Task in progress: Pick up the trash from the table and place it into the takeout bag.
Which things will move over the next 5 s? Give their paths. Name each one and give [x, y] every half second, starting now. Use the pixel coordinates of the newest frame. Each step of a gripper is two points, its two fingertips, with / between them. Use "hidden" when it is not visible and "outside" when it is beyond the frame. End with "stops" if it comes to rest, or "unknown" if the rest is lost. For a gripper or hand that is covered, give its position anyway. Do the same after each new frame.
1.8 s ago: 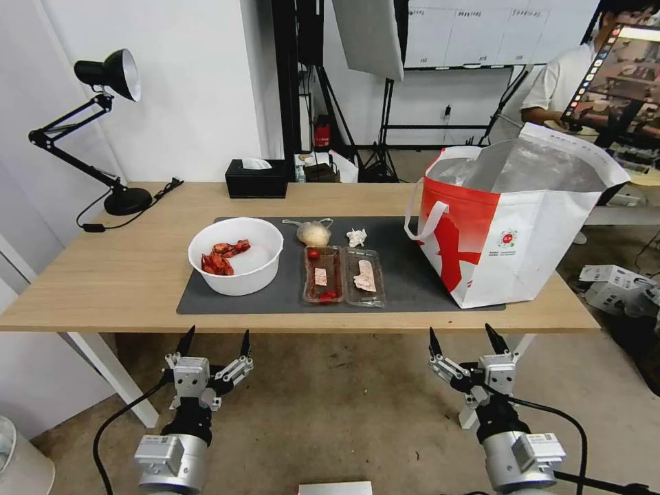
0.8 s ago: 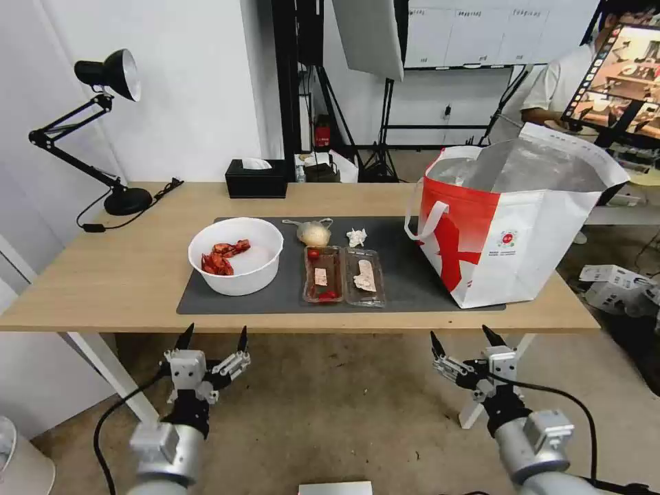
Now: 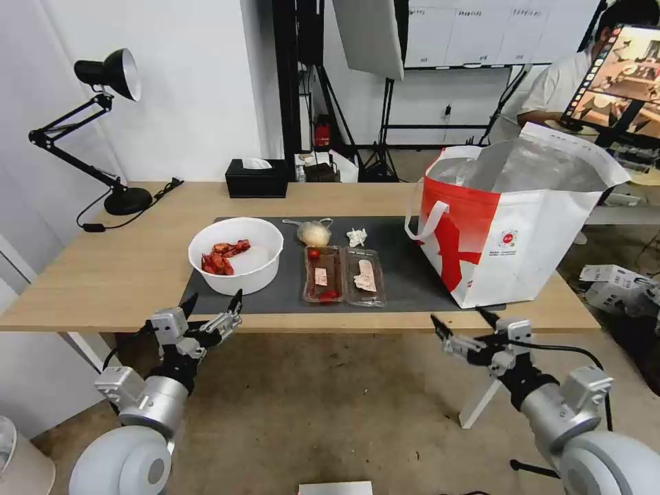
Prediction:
clear plastic clamshell container: [343, 276] [343, 276] [343, 276] [343, 276] [343, 276] [343, 276] [343, 276] [343, 276] [343, 273] [338, 268] [326, 264]
robot's left gripper: [195, 296]/[241, 291] [196, 296]/[241, 290] [198, 295]/[244, 292] [194, 298]/[240, 294] [191, 296]/[237, 293] [192, 304]/[238, 301] [192, 307]/[237, 303] [191, 307]/[237, 304] [190, 309]/[236, 306] [189, 312]/[235, 308] [185, 313]/[232, 309]
robot's right gripper: [479, 309]/[434, 317] [481, 296]/[436, 301] [454, 300]/[422, 290] [400, 319]/[377, 293] [374, 315]/[352, 286] [361, 311]/[340, 280] [355, 310]/[336, 278] [356, 310]/[338, 277] [358, 301]/[342, 267] [367, 278]/[345, 252] [340, 266]/[313, 244]

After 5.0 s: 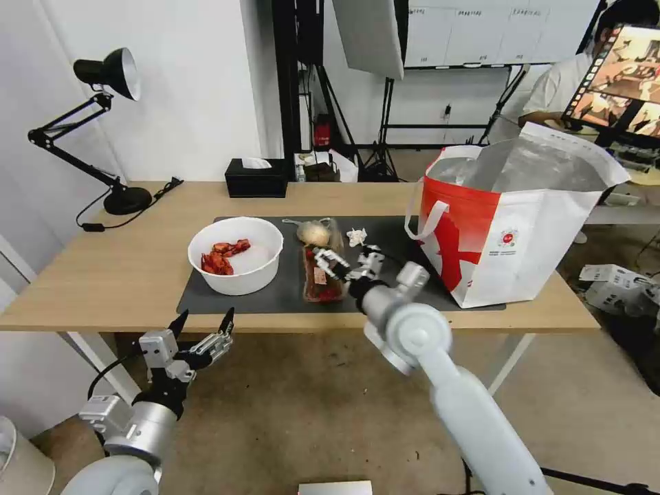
robot's left gripper: [185, 314]/[232, 310] [180, 317]/[229, 312] [176, 309]/[226, 306] [197, 305]/[242, 300] [258, 300]/[276, 278] [270, 287]/[287, 264] [279, 293]/[303, 273] [291, 290]/[316, 271] [296, 292]/[321, 271] [299, 297]/[323, 277] [307, 291]/[317, 283]
robot's right gripper: [337, 269]/[309, 247] [334, 281]/[309, 255] [345, 211]/[315, 218] [320, 218]/[312, 225] [309, 240]/[309, 240] [309, 239]/[309, 239] [317, 239]/[317, 239] [318, 241]/[318, 241] [317, 248]/[317, 248] stops

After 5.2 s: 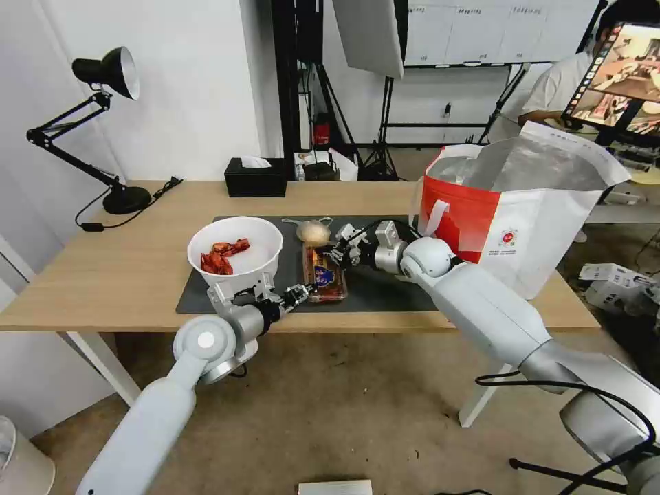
clear plastic clamshell container: [325, 272] [323, 264] [325, 242] [354, 139] [450, 101] [481, 115] hidden hidden hidden hidden hidden
robot's left gripper: [309, 290]/[315, 285] [310, 285]/[310, 285] [311, 253]/[311, 253] [334, 162]/[334, 161] [434, 118]/[434, 119] [453, 148]/[453, 148] [446, 129]/[469, 138] [341, 178]/[385, 191] [205, 294]/[251, 303] [198, 330]/[245, 335] [199, 330]/[246, 334]
robot's right gripper: [317, 250]/[317, 250] [319, 230]/[319, 230] [396, 239]/[384, 243] [454, 316]/[418, 328] [458, 329]/[416, 342] [460, 327]/[418, 339] [458, 327]/[417, 339] [461, 317]/[418, 329] [464, 317]/[420, 329] [464, 327]/[421, 339] [464, 329]/[421, 341]

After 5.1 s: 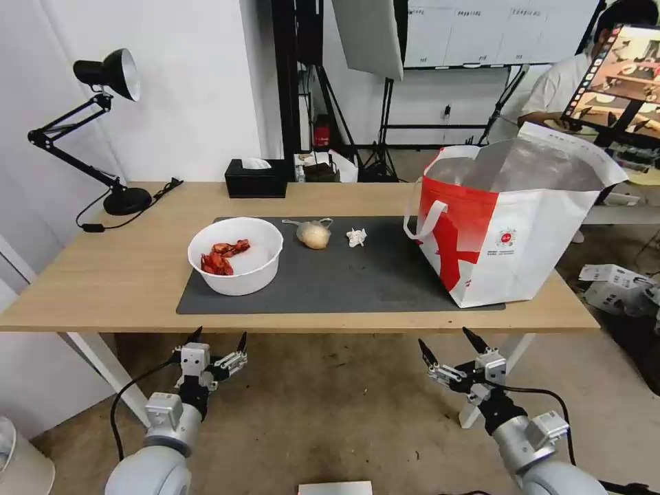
crumpled white tissue: [356, 237] [356, 237] [356, 237] [356, 237] [356, 237] [356, 237] [355, 236] [356, 228] [394, 165] [483, 156] [463, 167]
robot's left gripper: [199, 328]/[246, 332] [213, 325]/[258, 331] [208, 324]/[254, 328] [198, 322]/[245, 325] [199, 325]/[246, 329] [193, 321]/[240, 325] [198, 325]/[244, 329] [201, 327]/[248, 332] [205, 331]/[251, 335] stops
robot's right gripper: [464, 330]/[421, 341] [452, 313]/[411, 325] [408, 267]/[374, 286] [381, 232]/[346, 240] [381, 224]/[346, 227] [381, 229]/[347, 232] [370, 233]/[350, 234] [359, 223]/[358, 223] [397, 163]/[397, 163] [490, 149]/[490, 149] [495, 155]/[474, 154]

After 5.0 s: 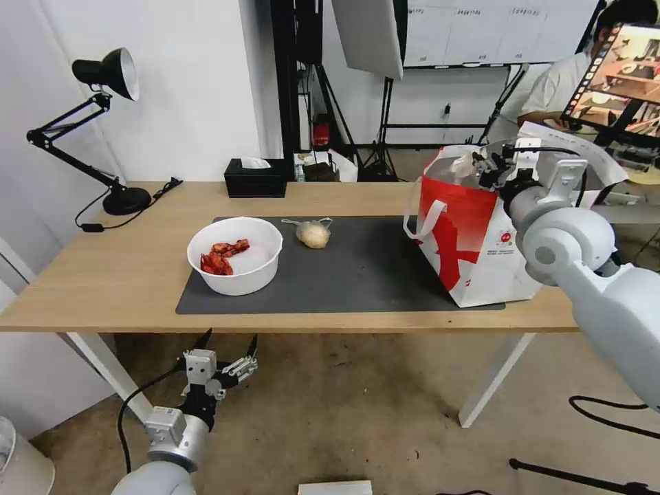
robot's left gripper: [209, 331]/[256, 336] [209, 328]/[256, 333] [202, 329]/[251, 332] [200, 338]/[248, 341] [199, 340]/[248, 342] [198, 338]/[246, 341] [197, 340]/[246, 343] [202, 334]/[251, 338] [199, 335]/[249, 338] stops
robot's right gripper: [495, 155]/[474, 154] [497, 157]/[453, 155] [435, 219]/[394, 234] [459, 312]/[414, 321] [452, 327]/[409, 334] [451, 332]/[407, 338] [447, 328]/[403, 334] [432, 290]/[390, 298] [375, 216]/[339, 226] [338, 207]/[305, 215] [330, 214]/[299, 226]

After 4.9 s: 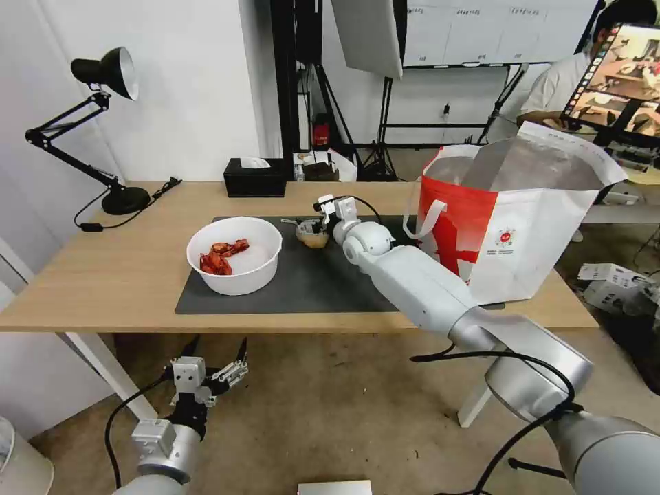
small plastic bag of food: [312, 233] [311, 233] [316, 232] [356, 208] [420, 169] [485, 130] [483, 142] hidden hidden hidden hidden
robot's left gripper: [197, 338]/[246, 340] [196, 338]/[245, 340] [197, 338]/[246, 340] [196, 338]/[246, 340] [200, 339]/[250, 342] [206, 334]/[257, 338] [206, 334]/[257, 339] [207, 334]/[258, 339] [208, 330]/[259, 335] [192, 333]/[245, 334] [192, 337]/[246, 337]
robot's right gripper: [329, 210]/[298, 221] [329, 225]/[299, 238] [327, 232]/[309, 239] [332, 221]/[329, 222] [398, 147]/[395, 148] [490, 130]/[486, 131] [498, 141]/[476, 145] [505, 150]/[458, 159] [509, 151]/[456, 160] [446, 186]/[397, 192] [446, 293]/[398, 301]

